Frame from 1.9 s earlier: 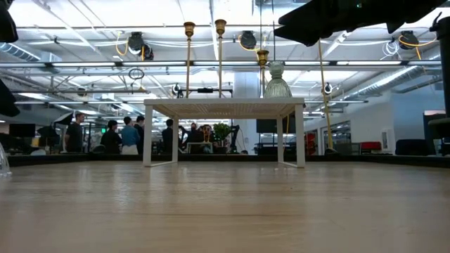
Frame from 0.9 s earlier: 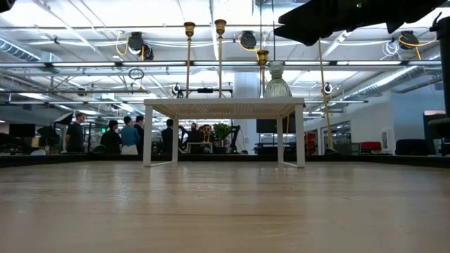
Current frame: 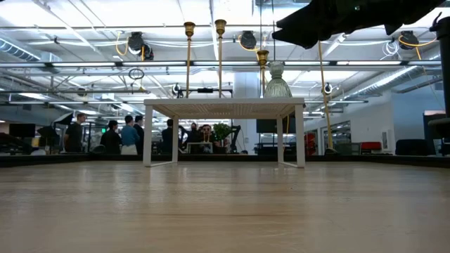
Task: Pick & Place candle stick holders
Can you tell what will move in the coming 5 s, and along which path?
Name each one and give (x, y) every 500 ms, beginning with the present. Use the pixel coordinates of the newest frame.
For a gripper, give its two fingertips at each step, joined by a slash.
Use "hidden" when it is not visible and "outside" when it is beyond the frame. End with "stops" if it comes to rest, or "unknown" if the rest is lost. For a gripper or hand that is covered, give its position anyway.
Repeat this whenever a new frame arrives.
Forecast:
clear ribbed glass candle holder: hidden hidden hidden hidden (14, 143) (41, 143) (76, 143) (84, 143) stops
robot's left gripper: outside outside outside outside (6, 117)/(13, 120) (43, 129)/(52, 133) (64, 127)/(67, 129) (55, 144)/(58, 148) (57, 118)/(70, 119) (56, 117)/(66, 117) (79, 138)/(90, 136)
robot's right gripper: (278, 24)/(274, 35) (278, 27)/(273, 38) (278, 27)/(273, 37) (277, 27)/(273, 36) (278, 29)/(273, 38) (278, 30)/(274, 39) (279, 33)/(274, 41) (279, 33)/(274, 42) (284, 27)/(275, 37) stops

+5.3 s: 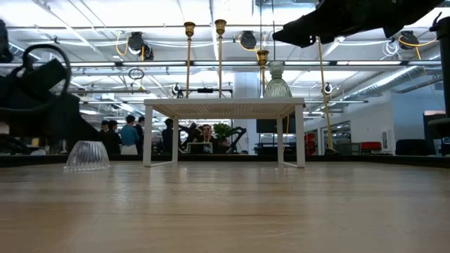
clear ribbed glass candle holder: (89, 143) (90, 141) (106, 127) (142, 94) (174, 72) (187, 83) (188, 84) (186, 84) stops
robot's left gripper: (90, 139)/(102, 140) (100, 138)/(110, 139) (111, 121)/(119, 121) (150, 57)/(158, 54) (185, 63)/(193, 61) (196, 82)/(203, 79) (195, 86)/(204, 82) (193, 85)/(201, 83) (190, 82)/(202, 79) (182, 50)/(194, 42) (179, 38)/(190, 28)
robot's right gripper: (285, 28)/(275, 36) (285, 29)/(275, 38) (285, 30)/(275, 38) (284, 27)/(275, 37) (284, 27)/(275, 37) (285, 29)/(275, 38) (286, 30)/(276, 39) (305, 25)/(288, 39) (383, 8)/(339, 31) outside/(412, 42) outside

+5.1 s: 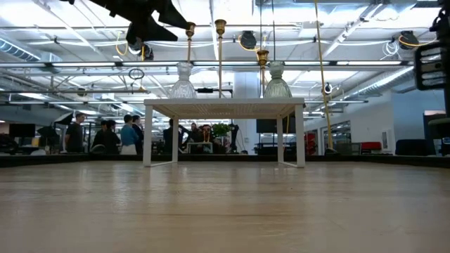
pink ribbed glass candle holder: hidden hidden hidden (449, 159) (374, 77) (298, 53) (240, 50) (227, 69) (228, 77) (230, 79) (233, 79)
robot's right gripper: outside outside outside outside (375, 64)/(360, 70) (302, 6)/(298, 14) (229, 37)/(235, 41) (219, 63)/(226, 65) (221, 67)/(227, 69) stops

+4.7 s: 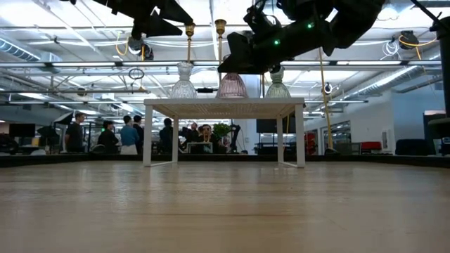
pink ribbed glass candle holder: (231, 79) (233, 79) (233, 79) (231, 80) (227, 80) (226, 80) (225, 80) (224, 80) stops
robot's left gripper: (183, 32)/(193, 22) (186, 35)/(193, 26) (199, 44)/(200, 41) (231, 72)/(231, 72) (237, 78)/(237, 78) (235, 81)/(235, 80) (235, 82)/(235, 82) (233, 84)/(233, 84) (230, 85)/(230, 85) (233, 77)/(233, 77) (215, 13)/(215, 13)
robot's right gripper: (222, 70)/(230, 71) (222, 68)/(230, 68) (222, 67)/(230, 68) (222, 67)/(230, 69) (216, 64)/(223, 66) (216, 65)/(223, 67) (214, 62)/(224, 65) (214, 55)/(223, 59) (214, 44)/(224, 48) (221, 32)/(230, 36) (257, 36)/(266, 37)

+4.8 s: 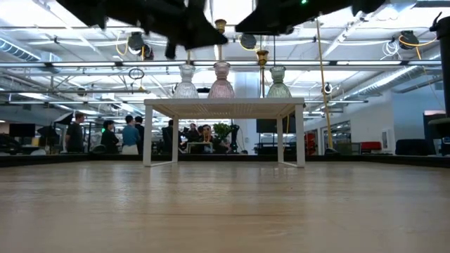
robot's left gripper: (228, 41)/(228, 41) (194, 7)/(194, 7) (191, 10)/(191, 9) (191, 10)/(191, 10) (189, 12)/(189, 11) outside (129, 15)/(129, 14) (130, 49)/(130, 49) (123, 40)/(123, 40) (121, 59)/(121, 58) (120, 61)/(119, 60)
robot's right gripper: (237, 30)/(244, 33) (267, 49)/(277, 50) (270, 65)/(279, 67) (266, 70)/(275, 72) (263, 67)/(270, 70) (265, 51)/(272, 54) (296, 29)/(296, 30) (330, 44)/(330, 44) (339, 50)/(339, 50) (341, 57)/(341, 57) (342, 55)/(342, 55)

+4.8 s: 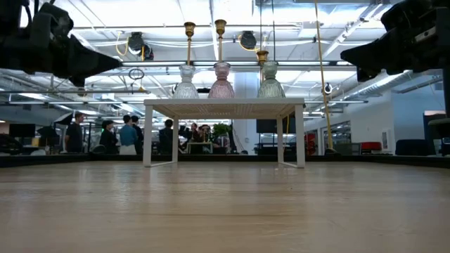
robot's left gripper: (121, 64)/(120, 63) (113, 78)/(113, 78) (109, 72)/(109, 72) (111, 75)/(109, 75) stops
robot's right gripper: (342, 55)/(342, 55) (342, 54)/(342, 54) (342, 55)/(342, 55) (342, 55)/(342, 55) (342, 55)/(342, 55) (346, 52)/(346, 52) (360, 63)/(360, 63) (362, 73)/(362, 73) stops

